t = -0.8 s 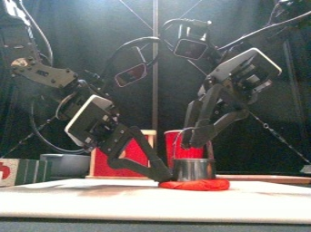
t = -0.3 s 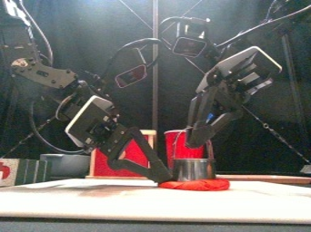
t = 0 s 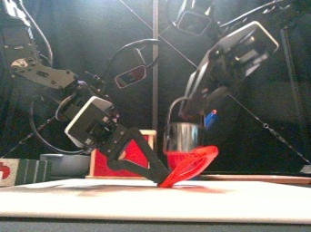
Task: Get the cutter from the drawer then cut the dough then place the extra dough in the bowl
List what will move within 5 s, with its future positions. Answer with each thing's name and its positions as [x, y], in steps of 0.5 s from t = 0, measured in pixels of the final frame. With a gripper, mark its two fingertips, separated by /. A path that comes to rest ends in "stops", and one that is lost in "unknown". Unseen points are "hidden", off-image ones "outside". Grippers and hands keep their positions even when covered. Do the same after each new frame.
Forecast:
metal round cutter with handle: [185, 129] [222, 141] [256, 153] [274, 163] stops
red dough ring: [190, 167] [190, 174] [190, 179] [189, 180] [187, 183] [189, 183] [192, 182] [176, 169] [134, 139] [118, 128] [118, 129]
left gripper: [165, 183]/[169, 179] [165, 170]/[168, 166] [165, 159]/[166, 157] [171, 154]/[161, 157] [178, 146]/[167, 150] [181, 157]/[173, 158] [184, 167]/[178, 167] [168, 151]/[166, 149] [126, 99]/[128, 94] [103, 97]/[106, 92] [114, 121]/[111, 120]
right gripper: [181, 117]/[187, 119] [216, 128]/[223, 129] [242, 136]/[251, 134] [232, 130]/[249, 124] [229, 128]/[246, 121] [228, 127]/[246, 121] [228, 127]/[245, 121] [227, 128]/[245, 122] [227, 131]/[244, 126] [225, 132]/[241, 126] [225, 131]/[240, 126]

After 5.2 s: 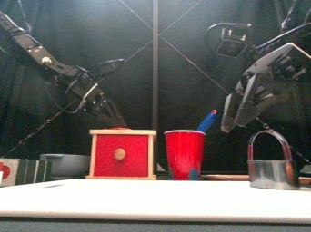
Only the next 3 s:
red dough ring: [118, 129] [118, 129] [118, 129] [116, 127] [97, 125] [73, 125] hidden
left gripper: [124, 130]/[116, 131] [123, 130]/[116, 131] [119, 130]/[112, 131] [114, 126]/[110, 127] [99, 116]/[96, 116] [82, 110]/[77, 111] [88, 108]/[81, 112]
right gripper: [225, 131]/[241, 126] [226, 133]/[242, 128] [227, 134]/[242, 129] [229, 136]/[244, 130] [231, 138]/[248, 133] [229, 136]/[245, 131] [225, 132]/[240, 126]

